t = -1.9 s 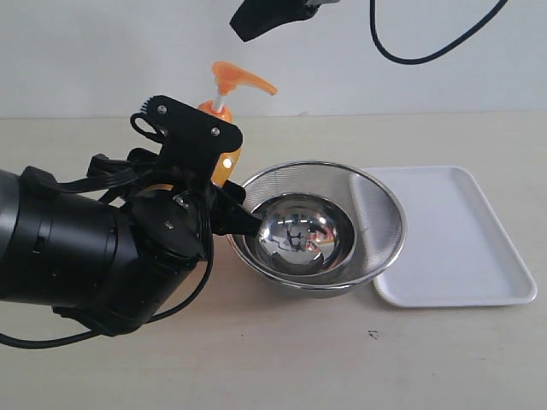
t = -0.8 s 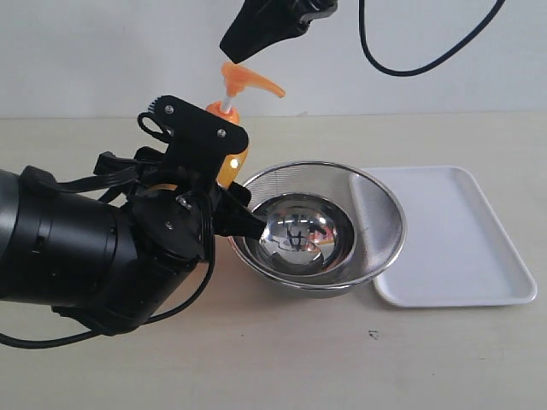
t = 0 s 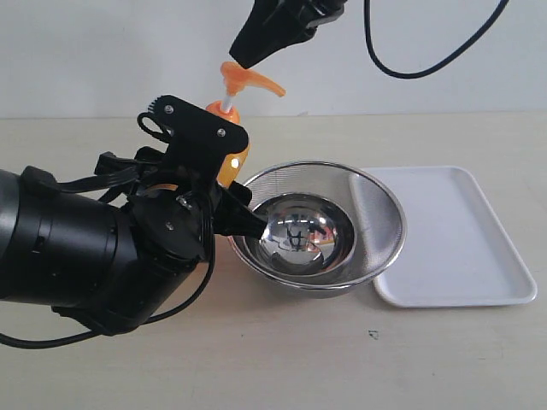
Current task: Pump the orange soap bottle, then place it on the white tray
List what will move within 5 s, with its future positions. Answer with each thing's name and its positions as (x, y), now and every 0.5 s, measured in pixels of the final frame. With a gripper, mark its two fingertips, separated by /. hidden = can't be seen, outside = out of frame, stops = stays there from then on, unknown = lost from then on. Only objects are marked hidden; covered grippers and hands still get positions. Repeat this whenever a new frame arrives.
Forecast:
robot's right gripper: (235, 60)/(235, 60) (233, 69)/(233, 69) (230, 69)/(230, 69) (230, 69)/(230, 69) (233, 89)/(233, 89) (234, 89)/(234, 89) (234, 89)/(234, 89) (240, 86)/(240, 86) (251, 10)/(251, 10) (252, 19)/(252, 19) (236, 64)/(236, 64)

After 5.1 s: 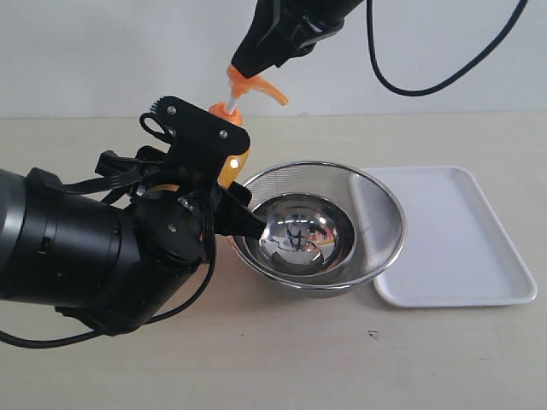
robot's right gripper: (236, 72)/(236, 72) (230, 84)/(230, 84) (236, 81)/(236, 81) (247, 75)/(247, 75) (262, 64)/(262, 64) (246, 57)/(246, 57) (241, 56)/(241, 56) (234, 68)/(234, 68) (233, 66)/(233, 66) (229, 73)/(229, 73) (226, 74)/(226, 74)

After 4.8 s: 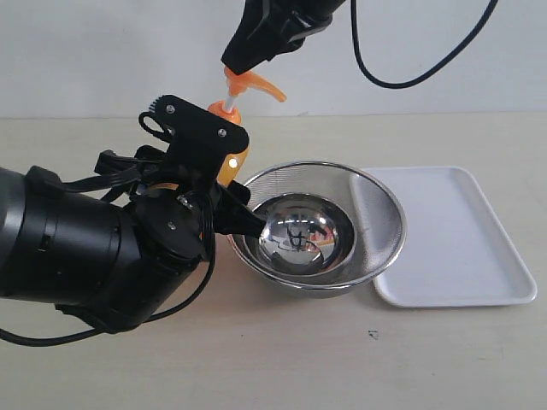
orange soap bottle: (195, 185) (194, 185) (193, 185) (194, 185) (196, 184) (196, 184) (172, 178) (154, 164) (140, 154) (141, 153) (162, 115)
robot's left gripper: (174, 164)/(228, 188) (172, 164)/(226, 187) (171, 163)/(225, 187) (171, 163)/(225, 187) (175, 164)/(229, 187) (175, 163)/(229, 187) (144, 164)/(203, 176) (123, 138)/(189, 145) (102, 137)/(171, 144) (103, 134)/(171, 147) (113, 86)/(185, 96)
robot's right gripper: (226, 73)/(226, 73) (228, 80)/(228, 80) (230, 91)/(230, 91) (230, 91)/(230, 91) outside outside outside outside outside outside outside

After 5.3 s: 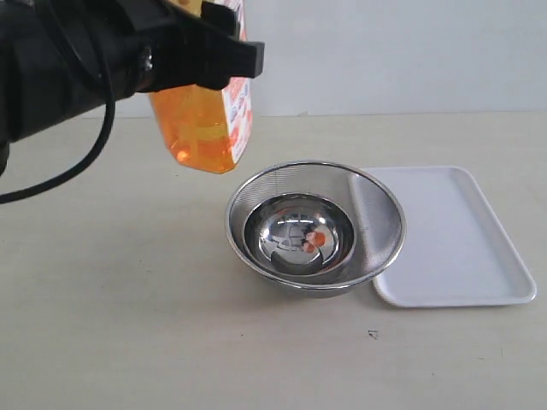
orange soap bottle: (190, 65) (308, 37) (426, 46) (481, 91) (495, 98) (487, 128) (476, 154) (473, 158) (473, 158) (475, 162) (477, 168)
robot's left gripper: (163, 16)/(238, 28) outside outside (457, 47)/(529, 65) (475, 60)/(544, 77) (462, 99)/(524, 119) (454, 122)/(512, 145) (453, 122)/(511, 145) (453, 122)/(511, 145) (453, 123)/(511, 145) (461, 127)/(519, 149)

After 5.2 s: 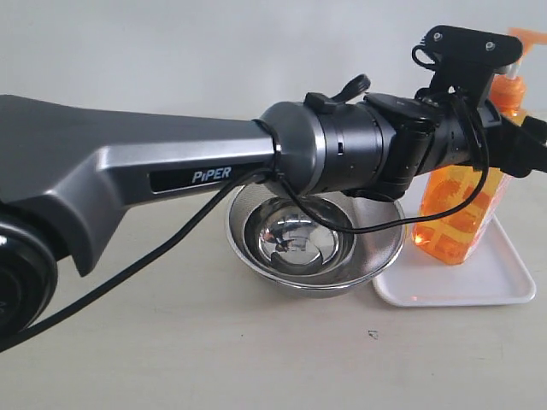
robot's left gripper: (459, 117)/(530, 141) (462, 107)/(535, 129) (456, 59)/(536, 78) (497, 75)/outside (503, 59)/outside (517, 42)/(524, 45) outside outside (255, 16)/(260, 18) (289, 72)/(293, 74) (339, 64)/(342, 66)

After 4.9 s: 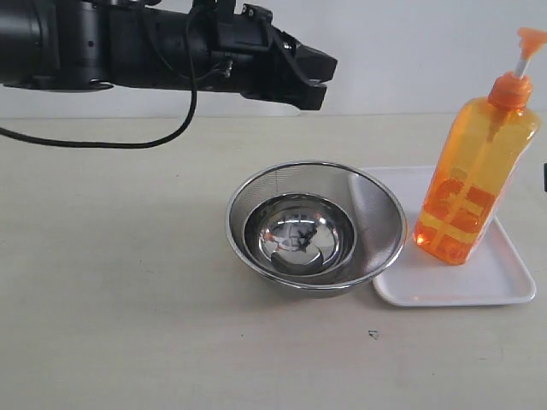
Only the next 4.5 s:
robot's left gripper: (333, 67)/(336, 69) (357, 90)/(360, 91) (371, 80)/(374, 82) (374, 80)/(376, 82) (372, 97)/(374, 99) (389, 91)/(391, 93) (413, 95)/(415, 96) (419, 115)/(421, 116) (419, 123)/(421, 124) (416, 125)/(418, 127)

